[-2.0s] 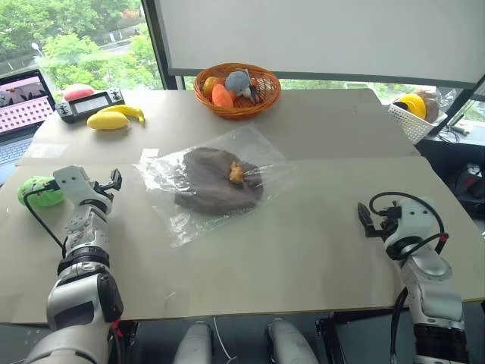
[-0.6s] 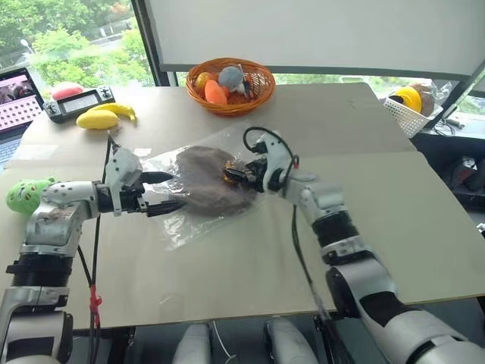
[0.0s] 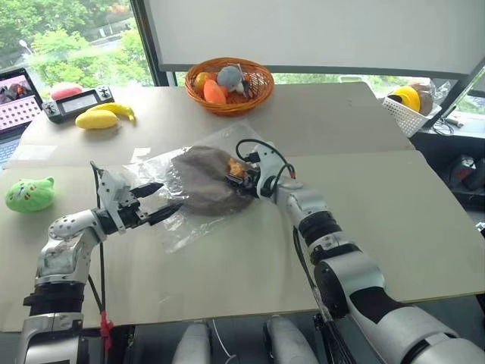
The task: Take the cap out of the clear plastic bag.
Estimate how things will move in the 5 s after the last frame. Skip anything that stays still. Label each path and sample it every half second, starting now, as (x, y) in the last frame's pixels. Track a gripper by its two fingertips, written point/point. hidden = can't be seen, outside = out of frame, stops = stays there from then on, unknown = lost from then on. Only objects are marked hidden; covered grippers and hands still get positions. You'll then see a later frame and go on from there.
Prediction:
brown flat cap: (211, 180) (210, 180) (214, 180) (214, 181) (208, 183) (214, 182) (214, 180) (210, 182) (212, 191) (213, 200) (214, 203)
clear plastic bag: (208, 183) (206, 183) (210, 182) (209, 183) (203, 185) (209, 184) (210, 183) (206, 185) (208, 194) (210, 204) (212, 205)
orange toy fried chicken piece: (236, 169) (236, 168) (250, 156) (322, 150) (366, 169) (371, 172) stops
left gripper: (164, 184)/(183, 203) (166, 184)/(185, 202) (171, 181)/(189, 201) (171, 181)/(190, 201) (171, 180)/(189, 200) (155, 179)/(174, 199) (144, 189)/(162, 210) (151, 187)/(169, 208) (153, 185)/(171, 206) (155, 183)/(173, 203) (156, 183)/(174, 203)
right gripper: (226, 177)/(237, 168) (227, 175)/(237, 168) (243, 162)/(252, 155) (312, 153)/(323, 146) (356, 168)/(367, 162) (311, 164)/(337, 136) (264, 218)/(265, 190) (231, 206)/(229, 182) (235, 202)/(235, 186) (240, 197)/(241, 190) (242, 191)/(244, 188)

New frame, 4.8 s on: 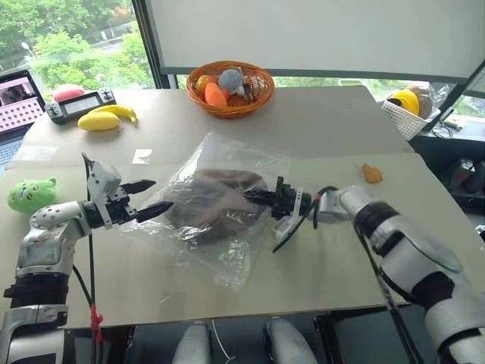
brown flat cap: (215, 206) (213, 198) (214, 194) (215, 194) (217, 193) (224, 192) (224, 192) (224, 192) (229, 190) (230, 185) (226, 179)
clear plastic bag: (212, 209) (212, 200) (215, 194) (216, 194) (217, 193) (225, 192) (224, 191) (223, 190) (224, 185) (225, 178) (224, 171)
orange toy fried chicken piece: (371, 174) (366, 172) (366, 172) (367, 171) (362, 169) hidden hidden (377, 174) stops
left gripper: (156, 182)/(174, 202) (157, 183)/(174, 204) (158, 184)/(175, 204) (164, 182)/(181, 203) (171, 181)/(187, 202) (172, 181)/(188, 202) (170, 182)/(185, 203) (168, 183)/(182, 205) (171, 181)/(186, 202) (184, 185)/(196, 210) (197, 191)/(206, 210)
right gripper: (243, 196)/(245, 193) (241, 184)/(242, 181) (256, 179)/(253, 170) (274, 194)/(270, 170) (259, 187)/(271, 155) (238, 185)/(254, 149) (233, 209)/(248, 178) (227, 234)/(242, 208) (212, 223)/(233, 200) (217, 209)/(227, 199) (220, 194)/(226, 188)

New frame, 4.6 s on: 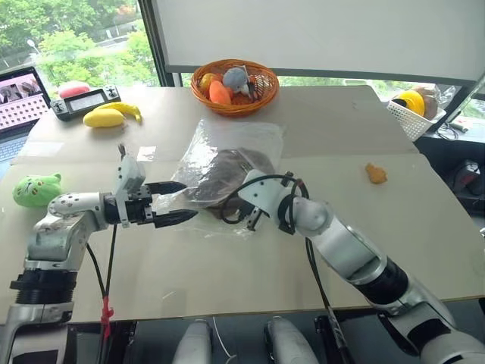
brown flat cap: (230, 184) (225, 178) (221, 172) (221, 167) (221, 167) (220, 166) (208, 175) (205, 193) (206, 196) (208, 195) (211, 192)
clear plastic bag: (225, 177) (223, 170) (221, 163) (222, 158) (221, 158) (219, 158) (215, 158) (216, 159) (215, 159) (216, 159) (221, 160)
orange toy fried chicken piece: (377, 174) (377, 174) (377, 174) (377, 175) (377, 175) (377, 175) (377, 175) (379, 176) (378, 174) (379, 174) (385, 178)
left gripper: (187, 187)/(199, 212) (199, 192)/(208, 209) (212, 198)/(217, 206) (231, 179)/(234, 184) (229, 183)/(232, 188) (225, 182)/(228, 186) (196, 196)/(199, 200) (161, 185)/(164, 188) (174, 205)/(176, 215) (195, 224)/(197, 243) (204, 208)/(207, 229)
right gripper: (219, 206)/(226, 199) (221, 191)/(226, 185) (222, 177)/(226, 171) (220, 168)/(224, 162) (219, 169)/(223, 164) (220, 171)/(223, 166) (221, 176)/(225, 170) (223, 178)/(227, 173) stops

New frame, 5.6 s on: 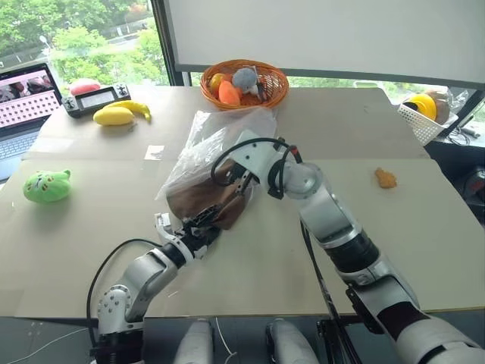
brown flat cap: (211, 190) (210, 186) (205, 180) (182, 164) (159, 147) (136, 86) (178, 129) (186, 166) (185, 169) (187, 169) (189, 170)
clear plastic bag: (221, 159) (220, 159) (220, 159) (218, 159) (217, 159) (217, 158) (214, 157) (227, 159) (230, 166) (232, 167) (234, 169)
orange toy fried chicken piece: (386, 178) (386, 178) (385, 178) (382, 176) (379, 175) (382, 175) (375, 172) (376, 172) (376, 173) (379, 175) (382, 176)
left gripper: (220, 206)/(222, 225) (220, 206)/(223, 216) (211, 197)/(214, 201) (165, 153)/(168, 158) (119, 109)/(123, 115) (106, 41)/(112, 47) (178, 122)/(181, 127) (182, 187)/(185, 191) (170, 191)/(177, 195) (120, 195)/(143, 196) (71, 198)/(109, 196)
right gripper: (227, 177)/(230, 171) (227, 177)/(230, 171) (227, 177)/(231, 172) (228, 178)/(232, 173) (229, 179)/(233, 173) (227, 180)/(231, 174) (231, 182)/(235, 176) (252, 196)/(261, 183) (279, 222)/(295, 205) (310, 210)/(336, 201) (342, 199)/(377, 197)

